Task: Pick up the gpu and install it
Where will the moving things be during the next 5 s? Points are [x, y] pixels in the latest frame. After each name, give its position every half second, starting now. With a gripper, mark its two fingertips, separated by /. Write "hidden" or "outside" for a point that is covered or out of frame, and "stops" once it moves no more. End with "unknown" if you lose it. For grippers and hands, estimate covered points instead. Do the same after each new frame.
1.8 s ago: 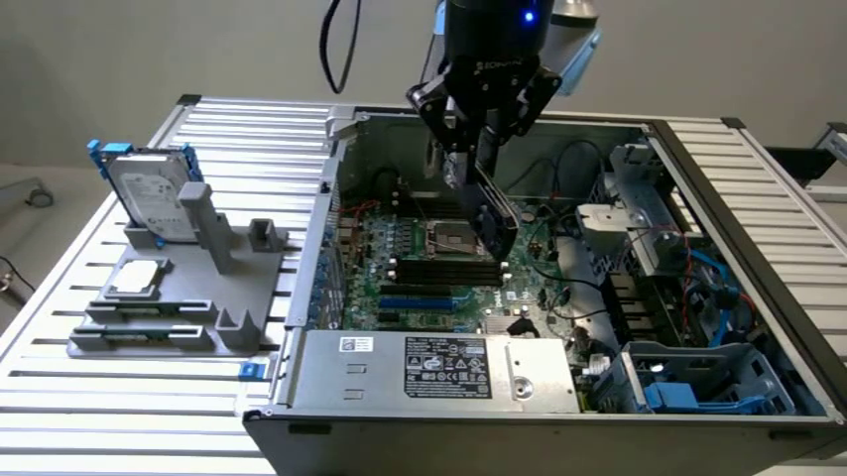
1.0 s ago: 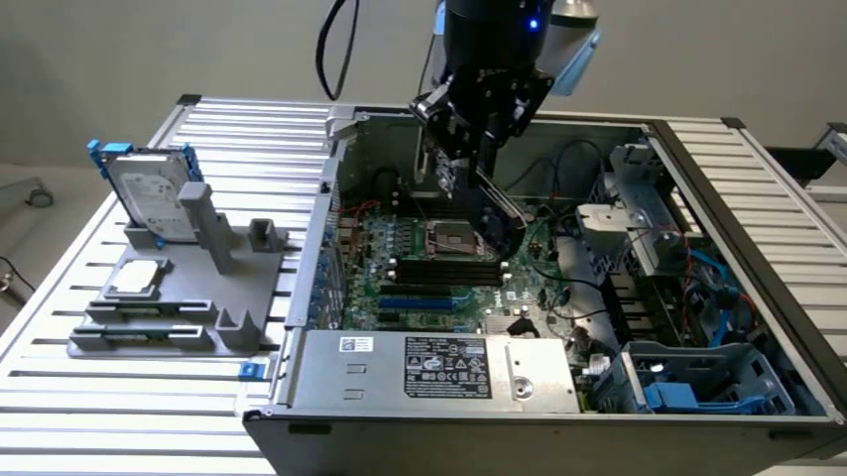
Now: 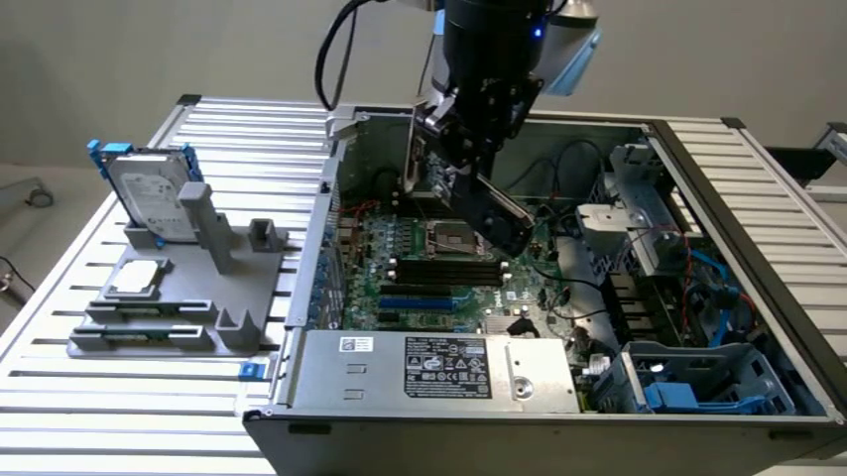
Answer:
graphics card: [466, 200] [465, 201] [464, 202] [463, 204] [462, 205] [462, 207] [462, 208] [462, 210] [462, 211] [460, 212] [452, 216]
gripper: [476, 178]/[465, 186] [475, 181]/[465, 189] [474, 183]/[465, 191] [472, 185]/[465, 194] [471, 187]/[465, 197] [470, 189]/[465, 199] [468, 190]/[465, 201] [467, 192]/[465, 203] [466, 194]/[465, 205] [464, 196]/[465, 207] [454, 200]/[455, 211]

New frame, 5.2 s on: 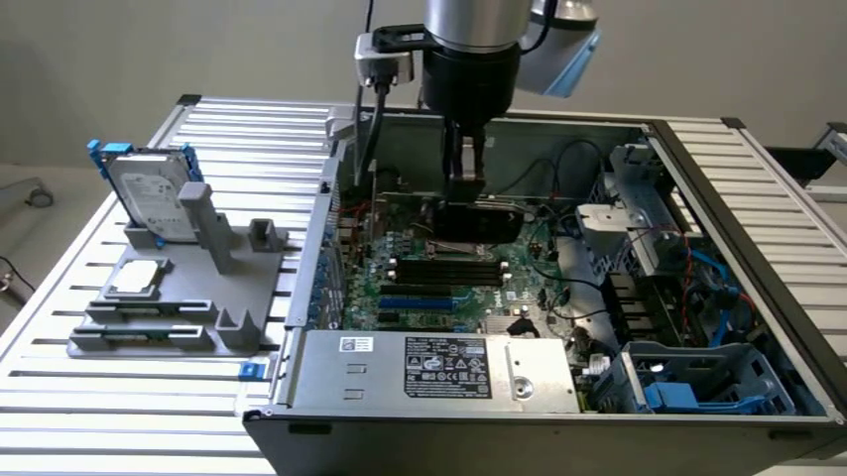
graphics card: [449, 217] [443, 223] [437, 229] [432, 235] [426, 241] [425, 245] [424, 250] [423, 255] stops
gripper: [451, 201]/[453, 213] [446, 205]/[448, 217] [438, 213]/[439, 225] [434, 218]/[436, 230] [429, 224]/[430, 236] [426, 230]/[428, 242] [427, 236]/[428, 248] [426, 240]/[427, 252] stops

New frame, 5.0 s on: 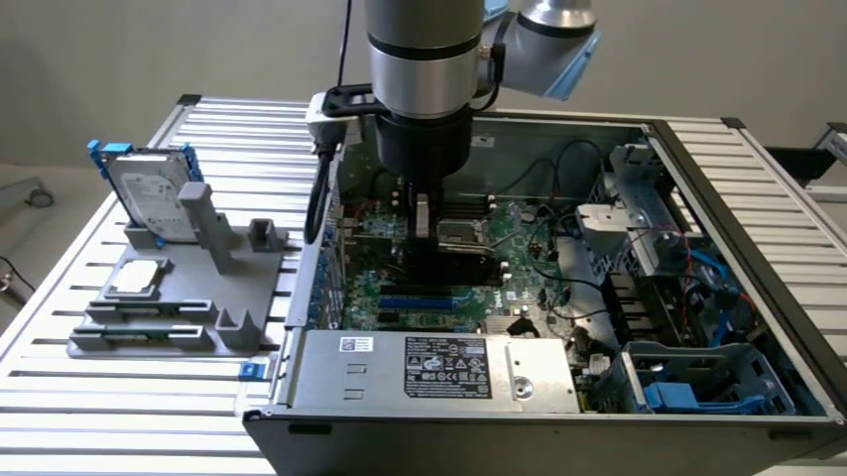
graphics card: [418, 259] [416, 261] [413, 263] [412, 266] [412, 268] [412, 270] [412, 272] stops
gripper: [423, 243]/[423, 256] [421, 245]/[421, 257] [420, 247]/[420, 259] [418, 249]/[418, 262] [418, 252]/[418, 264] [418, 254]/[418, 266] [418, 256]/[418, 268] stops

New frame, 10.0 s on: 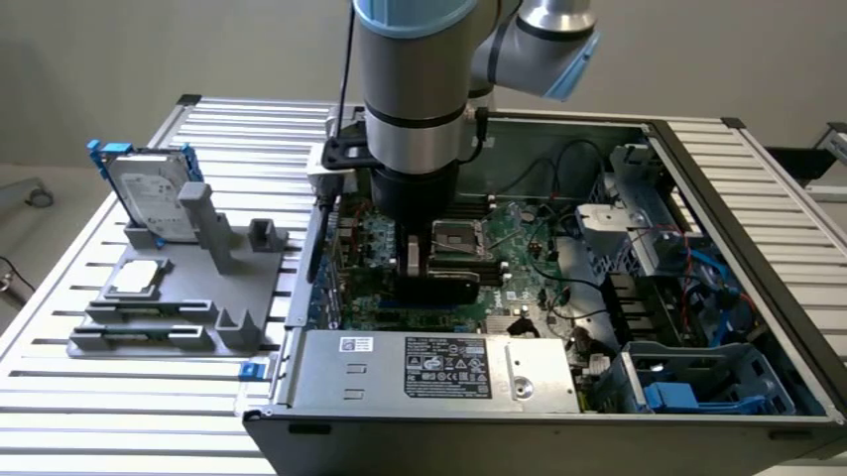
gripper: [412, 272]/[412, 284] [412, 273]/[412, 285] [412, 271]/[412, 286] [412, 261]/[413, 287] [412, 251]/[413, 278] [412, 253]/[412, 269] [412, 259]/[412, 262] stops

